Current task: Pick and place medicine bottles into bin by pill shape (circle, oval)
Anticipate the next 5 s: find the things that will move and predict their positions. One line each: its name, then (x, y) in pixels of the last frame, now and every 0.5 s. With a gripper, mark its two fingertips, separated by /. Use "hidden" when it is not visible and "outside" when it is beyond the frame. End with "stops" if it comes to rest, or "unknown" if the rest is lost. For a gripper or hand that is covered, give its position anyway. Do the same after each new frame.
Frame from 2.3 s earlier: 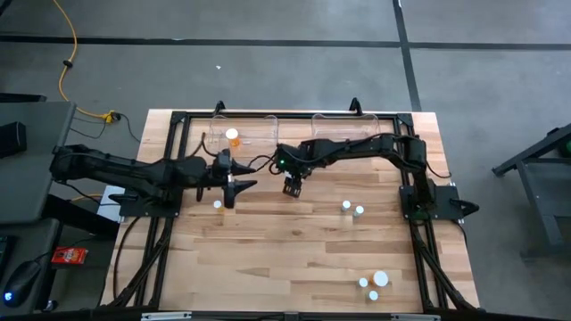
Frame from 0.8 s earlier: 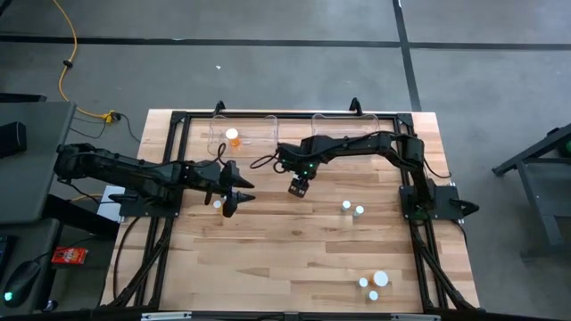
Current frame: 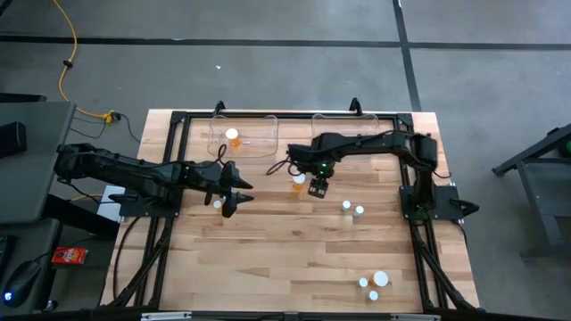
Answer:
large orange bottle with white cap: (299, 181) (299, 181) (299, 181) (299, 181) hidden hidden hidden (308, 184) stops
robot's right gripper: (321, 187)/(324, 176) (309, 176)/(309, 175) (292, 174)/(292, 174) (292, 175)/(292, 175) (293, 175)/(293, 175) (293, 177)/(293, 177) (292, 178)/(292, 178) (298, 177)/(298, 177) (303, 178)/(303, 178) (303, 177)/(303, 177) (304, 169)/(304, 169)

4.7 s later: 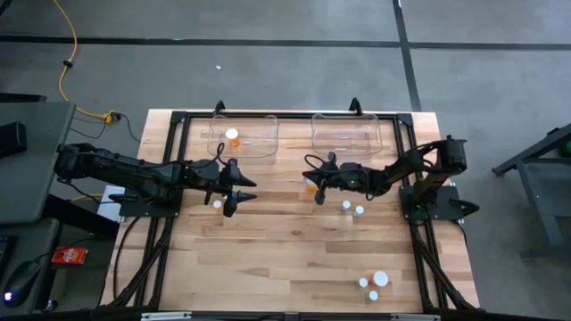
robot's left gripper: (257, 186)/(257, 197) (266, 180)/(267, 190) (308, 180)/(308, 180) (309, 178)/(309, 178) (308, 178)/(308, 178) (308, 179)/(308, 179) (308, 180)/(308, 180) (306, 181)/(306, 181) (309, 181)/(309, 181) (313, 189)/(313, 189) (316, 186)/(316, 186)
robot's right gripper: (302, 174)/(302, 174) (315, 173)/(315, 173) (330, 183)/(330, 183) (324, 187)/(324, 187) (320, 185)/(320, 185) (322, 182)/(322, 182) (315, 179)/(315, 179) stops

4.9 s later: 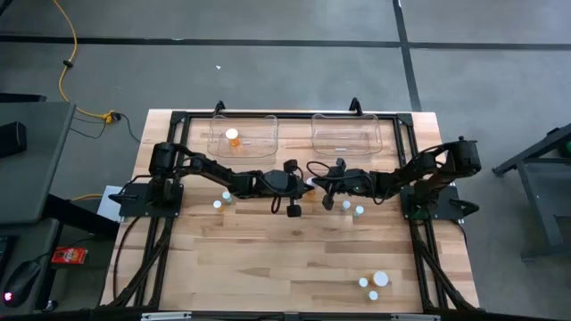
large orange bottle with white cap: (311, 186) (311, 186) (311, 186) (311, 186) (311, 186) (311, 186) (311, 186) (311, 186) (305, 184) (298, 181) (282, 176)
robot's left gripper: (314, 188)/(314, 188) (315, 187)/(315, 187) (315, 189)/(315, 189) (316, 188)/(316, 188) (291, 180)/(291, 180) (266, 179)/(266, 179) (303, 172)/(305, 183) (315, 173)/(318, 189) (313, 177)/(315, 193) (314, 180)/(315, 191) (286, 169)/(287, 181)
robot's right gripper: (313, 181)/(313, 181) (313, 181)/(313, 181) (313, 181)/(313, 181) (312, 181)/(312, 181) (311, 175)/(311, 175) (319, 168)/(320, 166) (322, 159)/(327, 149) stops

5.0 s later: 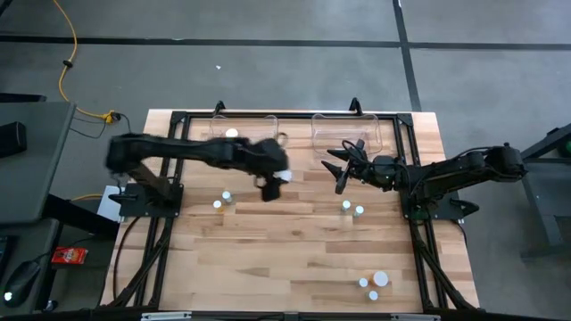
large orange bottle with white cap: (282, 176) (267, 156) (255, 141) stops
robot's left gripper: (286, 169)/(287, 181) (250, 122)/(257, 131) (253, 134)/(260, 141) (252, 136)/(260, 143) (250, 133)/(260, 143) (247, 147)/(251, 162) (237, 160)/(238, 177) stops
robot's right gripper: (321, 161)/(326, 151) (321, 161)/(326, 151) (321, 162)/(326, 152) (321, 162)/(326, 152) (321, 162)/(326, 152) (321, 162)/(326, 152) (317, 177)/(320, 167) (341, 210)/(344, 200) (343, 210)/(347, 199) (343, 212)/(347, 202) (342, 210)/(344, 204)

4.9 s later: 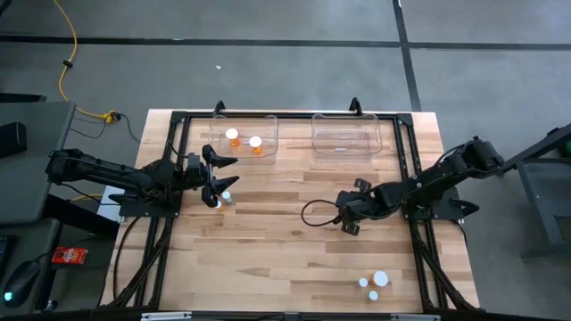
small purple bottle with white cap: hidden (317, 201) (294, 191) (289, 191) (289, 191) (289, 190) (278, 173) (261, 150) hidden hidden hidden
robot's left gripper: (238, 161)/(239, 177) (242, 160)/(245, 175) (267, 171)/(270, 188) (287, 185)/(287, 202) (289, 188)/(289, 200) (289, 191)/(289, 196) (282, 180)/(283, 185) (249, 136)/(253, 140) (239, 137)/(242, 141) (237, 137)/(242, 143) (247, 133)/(254, 142)
robot's right gripper: (343, 210)/(345, 204) (312, 203)/(313, 197) (294, 194)/(294, 188) (289, 194)/(290, 188) (289, 195)/(289, 189) (289, 195)/(289, 188) (293, 187)/(295, 172) (299, 177)/(302, 163) stops

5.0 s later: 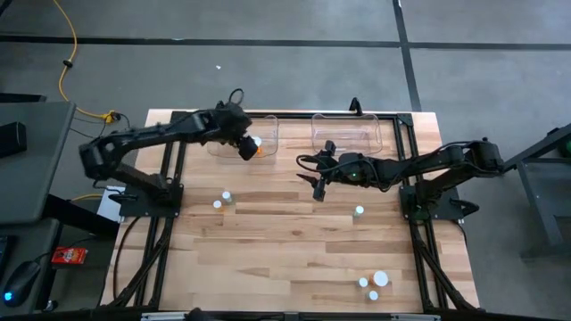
small green bottle with white cap: (358, 212) (358, 212) (358, 212) (358, 212) hidden hidden hidden hidden hidden (301, 197) (290, 192)
robot's left gripper: (247, 133)/(254, 142) (251, 165)/(253, 177) (249, 171)/(250, 184) stops
robot's right gripper: (297, 174)/(300, 161) (295, 180)/(297, 166) (297, 182)/(300, 169) (333, 200)/(340, 188) (352, 219)/(361, 209) (352, 215)/(362, 206) (354, 211)/(364, 203) (355, 213)/(365, 205) (357, 211)/(362, 207) (325, 207)/(327, 202) (287, 191)/(288, 185)

